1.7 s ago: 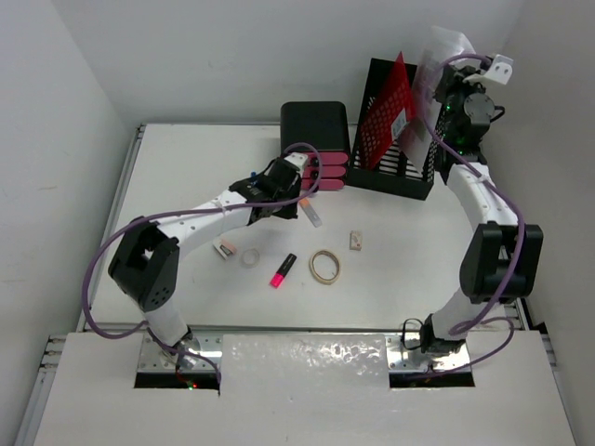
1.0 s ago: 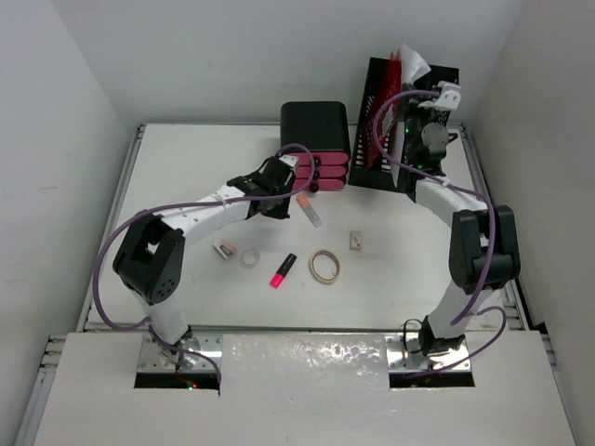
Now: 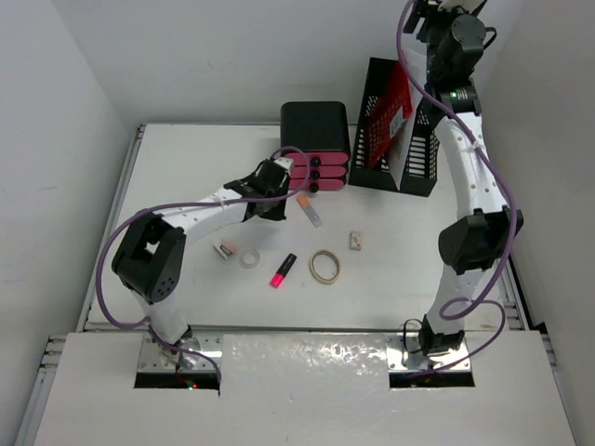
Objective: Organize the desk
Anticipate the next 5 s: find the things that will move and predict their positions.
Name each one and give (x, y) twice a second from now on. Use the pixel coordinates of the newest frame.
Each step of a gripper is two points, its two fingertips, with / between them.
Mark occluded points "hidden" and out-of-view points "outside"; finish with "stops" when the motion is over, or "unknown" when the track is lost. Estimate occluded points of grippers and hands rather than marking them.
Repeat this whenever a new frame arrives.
white document sleeve: (409, 121) (409, 121) (408, 121) (407, 120) (410, 114) (410, 102) (405, 106) (400, 109) stops
robot's left gripper: (281, 215)/(282, 215) (277, 215)/(278, 216) (271, 216)/(272, 217) (269, 216)/(270, 216) (267, 216)/(268, 216) (264, 220)/(265, 221) (259, 224)/(261, 224) (263, 220)/(264, 220) (262, 221)/(263, 221) (263, 227)/(264, 227) (265, 225)/(266, 225)
robot's right gripper: outside/(453, 2) (419, 38)/(446, 44) (416, 58)/(429, 61) (421, 64)/(422, 64) (422, 71)/(422, 71) (425, 55)/(426, 55) (418, 70)/(418, 70) (410, 76)/(410, 76) (410, 68)/(411, 68) (406, 60)/(406, 60) (400, 73)/(430, 72)

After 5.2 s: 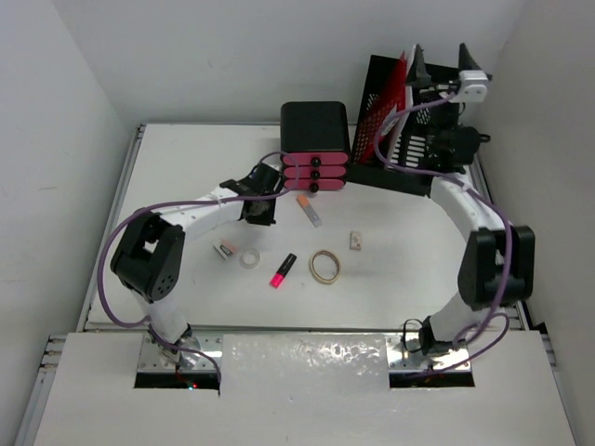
pink drawer with black knob: (315, 142) (315, 142) (315, 142) (315, 142) (315, 142) (315, 142) (314, 141) (316, 162) (316, 167) stops
robot's left gripper: (266, 222)/(267, 222) (251, 193)/(268, 195) (268, 121)/(270, 121) (306, 122)/(307, 123) (296, 129)/(297, 129) (299, 134)/(299, 134) (298, 133)/(299, 133) (298, 133)/(299, 134) (297, 133)/(298, 133) (292, 132)/(301, 134) (263, 123)/(279, 124)
robot's right gripper: (422, 44)/(462, 43) (425, 97)/(456, 97) (349, 180)/(365, 185) (326, 162)/(335, 169) (317, 151)/(323, 158) (315, 158)/(321, 165) (311, 158)/(314, 161) (315, 177)/(318, 181) (313, 181)/(320, 188) (319, 192)/(339, 194) (336, 241)/(358, 234)

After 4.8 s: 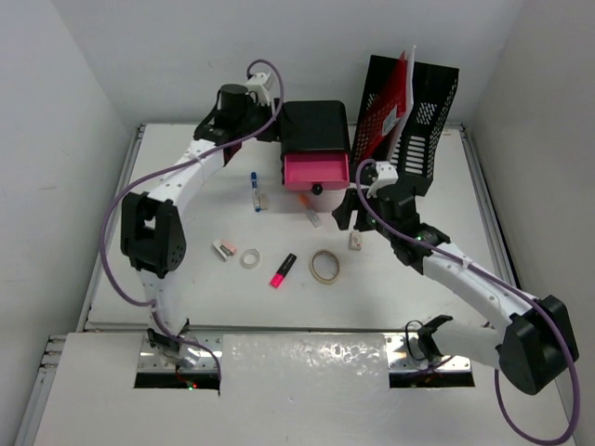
beige masking tape roll: (324, 267) (324, 267) (324, 260) (321, 231) (318, 202) (311, 170) (310, 152) (310, 166) (308, 170) stops
robot's left gripper: (283, 128)/(297, 130) (245, 168)/(262, 168) (241, 191)/(253, 190) (246, 191)/(248, 191) (247, 191)/(249, 191) (245, 191)/(247, 191) (244, 194)/(246, 194) (244, 198)/(246, 198) (243, 198)/(245, 198) (233, 209)/(245, 209) (223, 240)/(229, 239)
robot's right gripper: (334, 212)/(357, 209) (333, 264)/(352, 256) (333, 272)/(342, 268) (338, 256)/(339, 256) (335, 193)/(336, 193) (328, 156)/(329, 156) (325, 142)/(326, 141) (325, 155)/(326, 154) (309, 158)/(322, 149) (305, 159)/(322, 148) (282, 243)/(295, 234)

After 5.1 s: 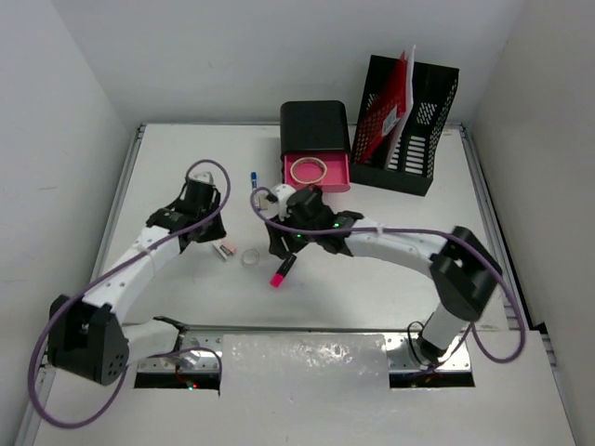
pink drawer with black knob: (316, 170) (316, 170) (316, 170) (316, 170) (316, 170) (316, 170) (316, 171) (316, 172) (316, 172) (316, 166) (315, 148)
small clear tape roll: (249, 258) (249, 258) (258, 243) hidden (328, 154) (316, 165) (309, 172) (308, 173) (308, 172) (309, 172) hidden
robot's left gripper: (215, 233)/(222, 232) (201, 214)/(209, 212) (197, 215)/(205, 213) (192, 214)/(200, 211) (192, 214)/(200, 211) (192, 215)/(200, 213) (193, 214)/(200, 212) (211, 198)/(212, 197) (231, 173)/(232, 172) (227, 177)/(228, 177) (219, 179)/(220, 179)
robot's right gripper: (270, 250)/(283, 240) (250, 251)/(260, 242) (262, 251)/(263, 251) (283, 158)/(283, 157) (339, 146)/(340, 145) (318, 166)/(319, 166) (309, 162)/(321, 157) (325, 185)/(340, 181) (316, 210)/(331, 207) (309, 189)/(324, 185) (304, 162)/(321, 157)

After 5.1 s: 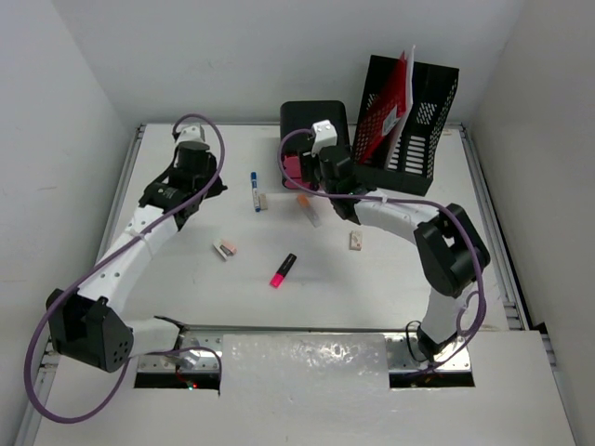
pink drawer with black knob: (315, 154) (315, 153) (315, 153) (315, 153) (315, 153) (315, 153) (316, 168) (317, 180) stops
robot's left gripper: (217, 180)/(218, 180) (210, 182)/(211, 182) (231, 172)/(233, 172) (265, 125)/(268, 125) (284, 124)/(286, 124) (284, 123)/(286, 123) (280, 132)/(282, 132) (277, 135)/(279, 135) (270, 136)/(273, 136) (249, 179)/(251, 179) (244, 183)/(247, 182)
robot's right gripper: (304, 161)/(321, 156) (301, 152)/(321, 147) (325, 168)/(346, 169) (323, 178)/(334, 186) (314, 167)/(321, 174) (315, 170)/(317, 172) (318, 182)/(320, 185) (317, 194)/(323, 199) (323, 192)/(345, 196) (348, 234)/(372, 237) (357, 242)/(362, 243)

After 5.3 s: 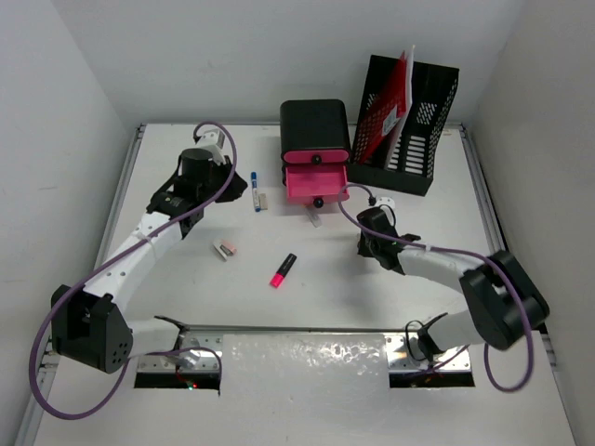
pink and white mini stapler: (224, 249) (224, 249) (224, 249) (224, 249) (224, 249) (236, 234) (250, 219) hidden (300, 174) (294, 183) (293, 189)
robot's left gripper: (243, 184)/(246, 184) (238, 193)/(245, 192) (226, 198)/(243, 196) (197, 227)/(225, 217) (203, 257)/(231, 243) (215, 256)/(227, 249) (245, 227)/(250, 226) (299, 168)/(304, 168) (305, 168)/(309, 168) (292, 184)/(299, 185) (283, 164)/(304, 164)
robot's right gripper: (362, 244)/(366, 244) (333, 173)/(338, 173) (313, 175)/(323, 174) (311, 170)/(327, 168) (332, 197)/(349, 193) (349, 206)/(366, 202) (352, 208)/(370, 205) (355, 208)/(373, 205) (366, 207)/(384, 205) stops

